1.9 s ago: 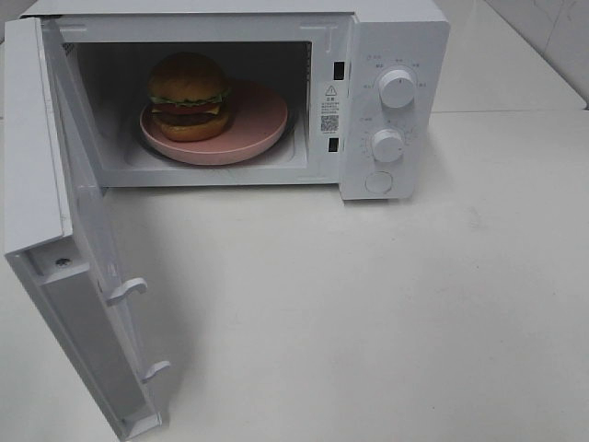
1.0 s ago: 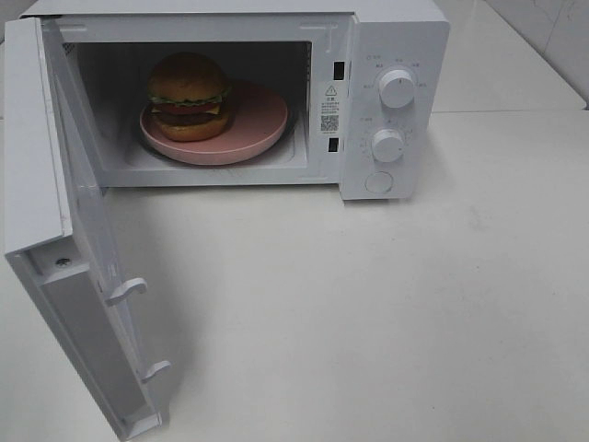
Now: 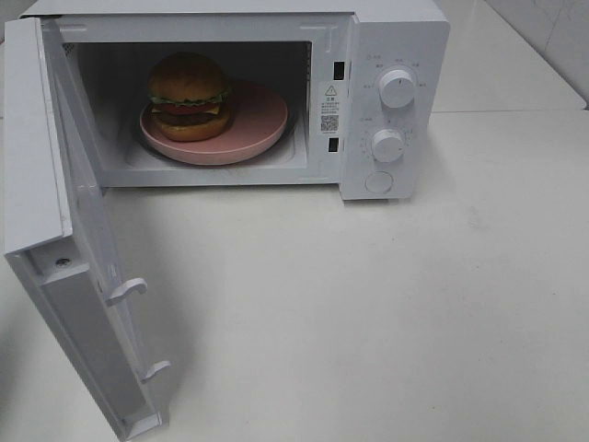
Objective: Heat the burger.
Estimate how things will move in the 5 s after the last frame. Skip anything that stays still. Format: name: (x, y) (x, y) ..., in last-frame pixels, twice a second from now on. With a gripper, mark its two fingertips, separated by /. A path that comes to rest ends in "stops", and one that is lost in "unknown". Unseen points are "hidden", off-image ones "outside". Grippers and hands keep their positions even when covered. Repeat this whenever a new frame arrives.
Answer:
white microwave door: (75, 219) (75, 219) (75, 219) (116, 203) (184, 155) (187, 140) (189, 124) (191, 112) stops
left gripper: outside outside outside (52, 149)/(54, 158) (133, 114)/(137, 123) (200, 100)/(205, 108) (267, 87)/(273, 93) (323, 91)/(330, 97) (334, 168)/(340, 175) (306, 251)/(313, 255) (118, 219)/(195, 236)

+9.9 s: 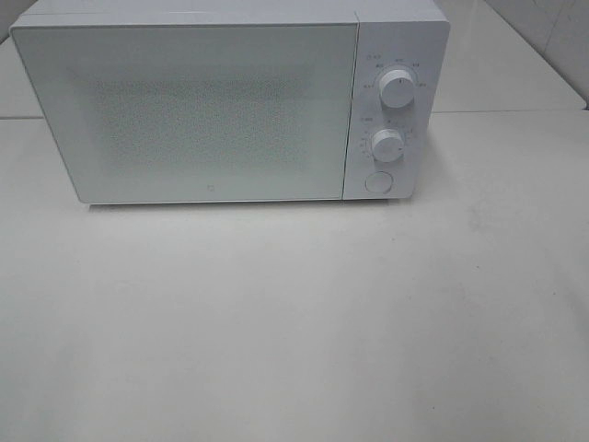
right gripper: outside outside outside (515, 127)/(577, 126) (467, 159)/(544, 156) (431, 179)/(508, 177) (403, 179)/(478, 178) (379, 172)/(452, 170) (367, 159)/(436, 158) (362, 142)/(426, 142) (360, 139)/(420, 139)

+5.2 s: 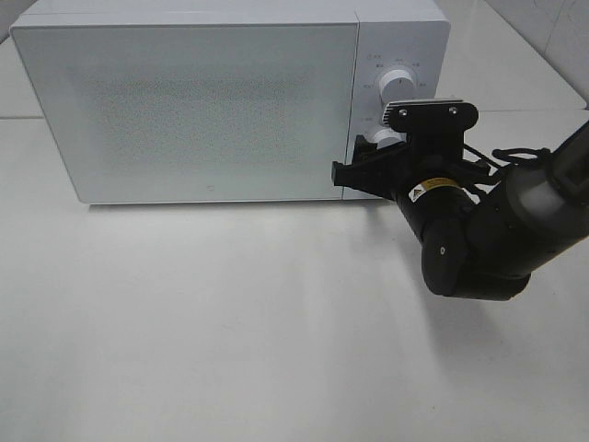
right gripper: (360, 142)/(419, 142) (365, 142)/(417, 142) (373, 143)/(403, 144) (374, 139)/(402, 149) (378, 134)/(399, 155) (385, 131)/(390, 159) (389, 130)/(384, 161) (386, 127)/(380, 168) (383, 124)/(376, 175) (381, 126)/(379, 183) (358, 155)/(384, 194)

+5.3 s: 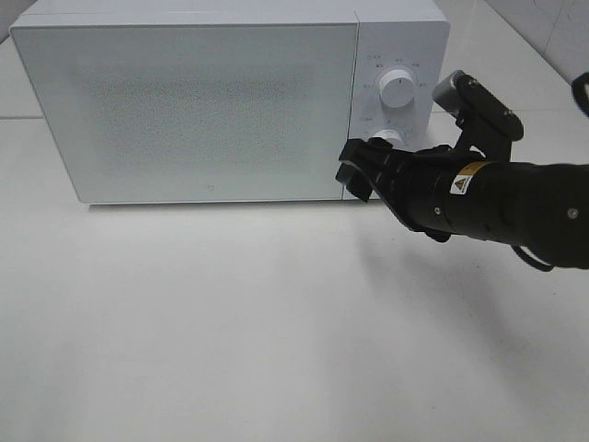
right gripper: (344, 173)/(387, 201) (354, 188)/(401, 190) (460, 198)/(492, 203) (571, 208)/(587, 227) outside outside outside outside outside outside outside

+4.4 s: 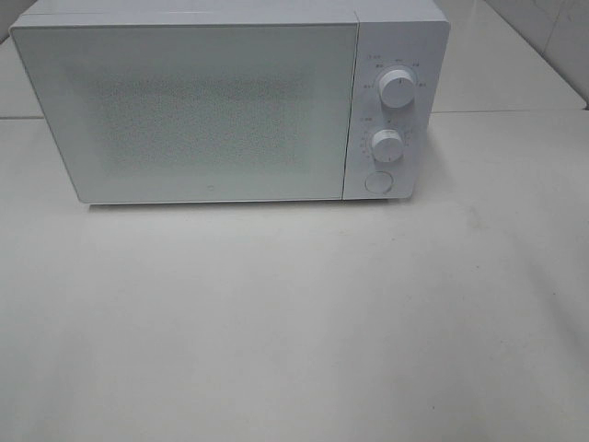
right gripper: outside outside (494, 102)/(567, 96) (494, 131)/(568, 129) (433, 172)/(504, 167) (394, 190)/(454, 190) (408, 183)/(430, 186) (421, 197)/(424, 209) (416, 204)/(415, 215) (395, 199)/(394, 210) (385, 188)/(385, 197)

